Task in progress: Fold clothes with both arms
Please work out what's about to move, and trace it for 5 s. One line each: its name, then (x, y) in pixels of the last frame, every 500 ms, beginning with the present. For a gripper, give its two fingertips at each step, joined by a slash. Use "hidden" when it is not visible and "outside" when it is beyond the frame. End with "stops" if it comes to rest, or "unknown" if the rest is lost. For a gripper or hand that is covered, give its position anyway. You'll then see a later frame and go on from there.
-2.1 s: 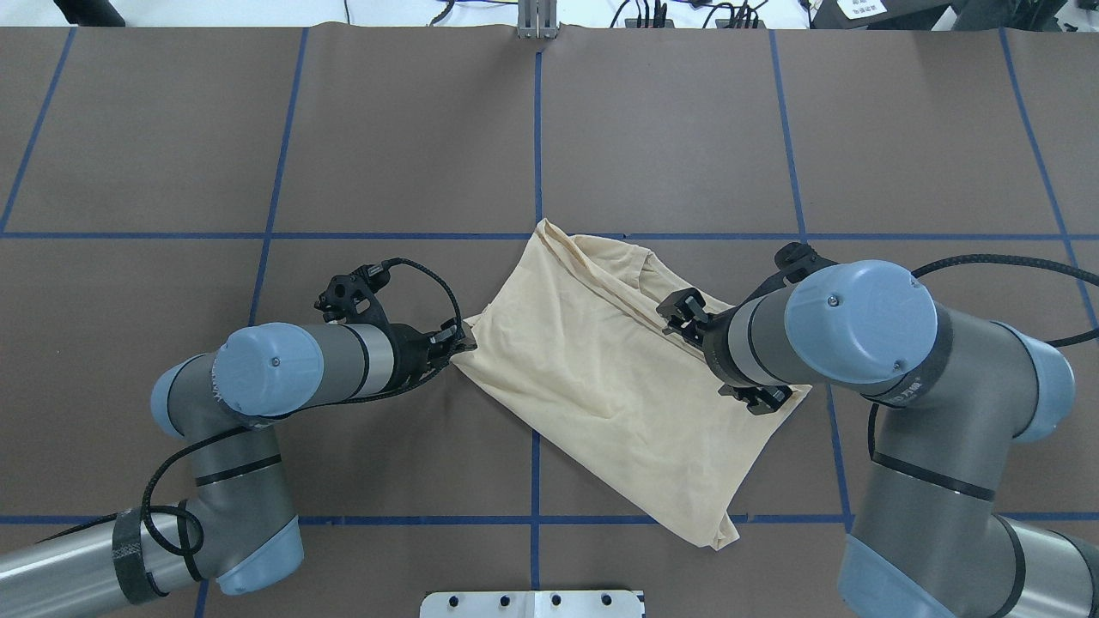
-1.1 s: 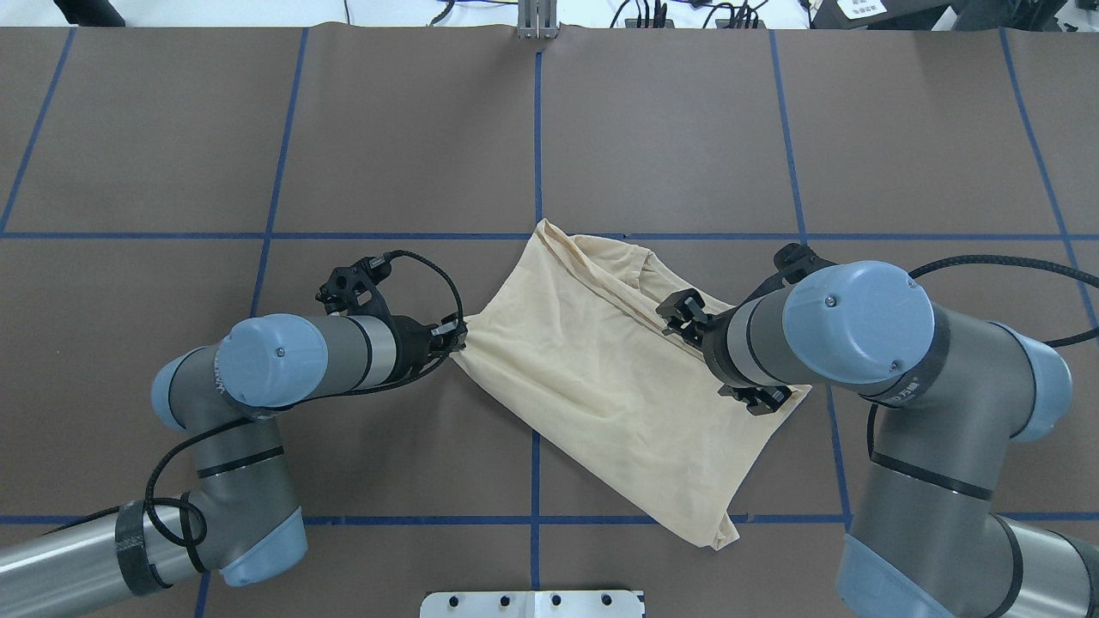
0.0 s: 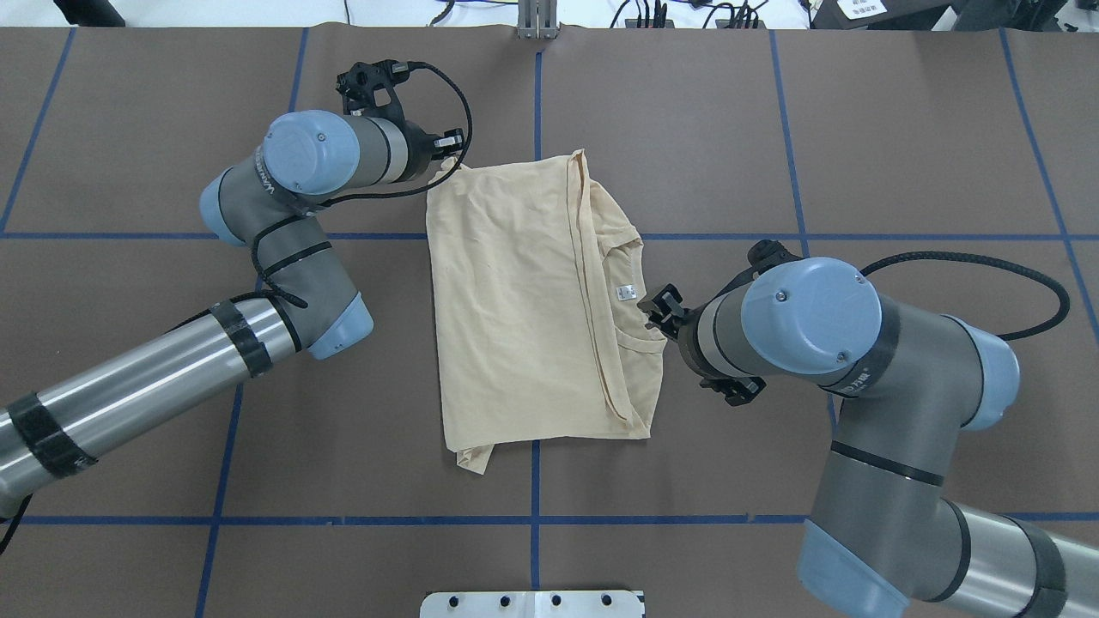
robot's left gripper: (447, 150)/(455, 148) (447, 126)/(469, 120) (415, 144)/(436, 139) (408, 152)/(429, 146) (408, 152)/(429, 146) (407, 152)/(428, 146) (407, 152)/(428, 146) (405, 153)/(427, 147) (405, 153)/(426, 148) (409, 165)/(429, 156) (405, 286)/(422, 272)
robot's right gripper: (654, 325)/(704, 378) (631, 325)/(681, 376) (624, 353)/(670, 406) (628, 404)/(671, 458) (629, 404)/(669, 453) (623, 402)/(661, 448) (621, 402)/(661, 447) (621, 405)/(656, 444) (629, 417)/(638, 427) (630, 423)/(631, 424) (629, 455)/(630, 456)

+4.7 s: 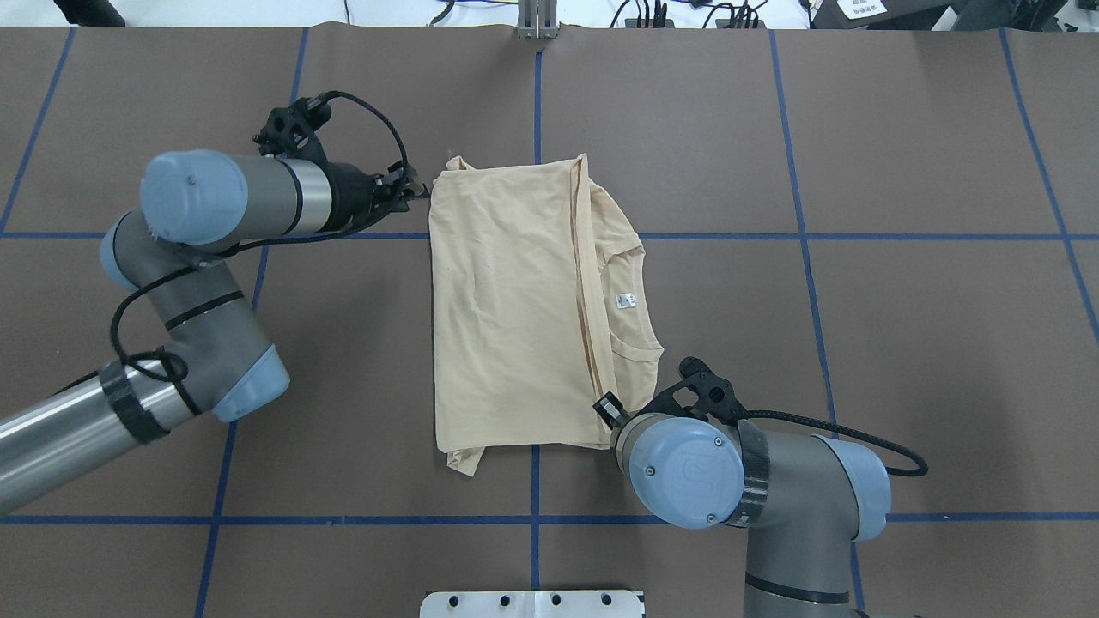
cream shirt: (536, 311) (545, 332) (548, 336) (548, 336) (548, 336) (548, 336) (548, 337) (548, 305) (539, 280) (534, 265) (531, 254)
robot's left gripper: (408, 210)/(427, 198) (409, 366)/(427, 351) (432, 461)/(450, 445) (439, 478)/(458, 463) (443, 479)/(455, 469) (452, 473)/(453, 473) (455, 472)/(456, 472) (450, 338)/(450, 338) (436, 224)/(436, 224) (435, 175)/(436, 174) (403, 129)/(433, 112)
robot's right gripper: (627, 435)/(629, 437) (632, 465)/(634, 467) (636, 469)/(638, 471) (634, 470)/(636, 472) (634, 470)/(636, 472) (634, 470)/(636, 472) (641, 464)/(642, 466) (648, 341)/(649, 343) (615, 249)/(616, 251) (602, 194)/(603, 195) (610, 118)/(640, 141)

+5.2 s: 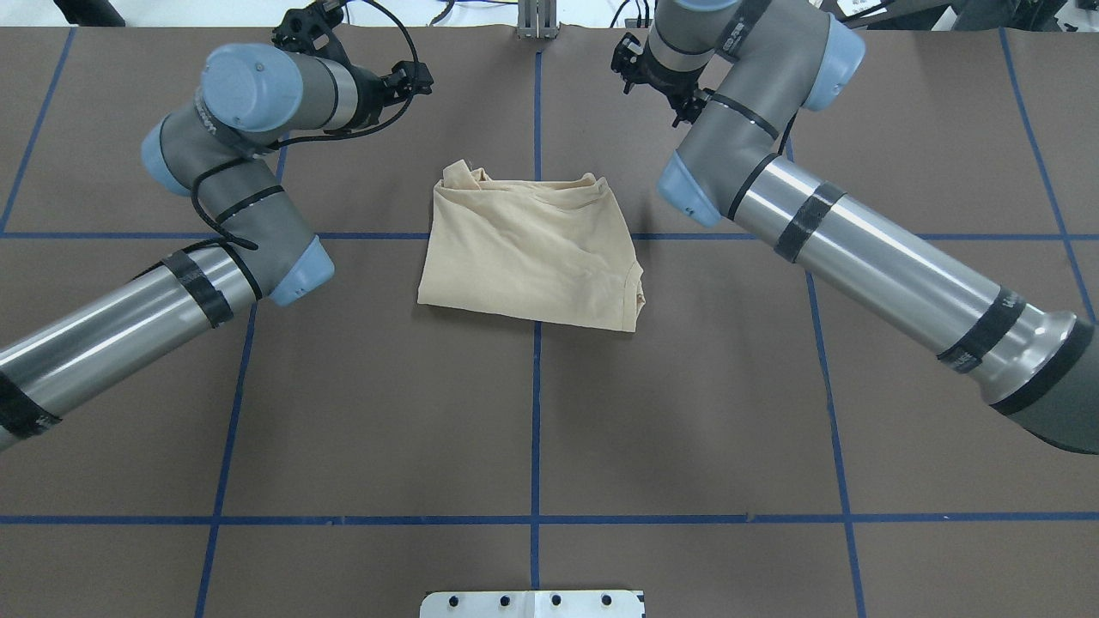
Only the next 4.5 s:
robot's left gripper: (380, 116)/(425, 90) (277, 82)/(332, 76) (91, 51)/(149, 69) outside/(3, 74) outside outside outside outside outside outside
robot's right gripper: (633, 94)/(675, 122) (757, 81)/(815, 99) (925, 77)/(988, 79) (1052, 100)/outside (1097, 132)/outside outside outside outside outside outside

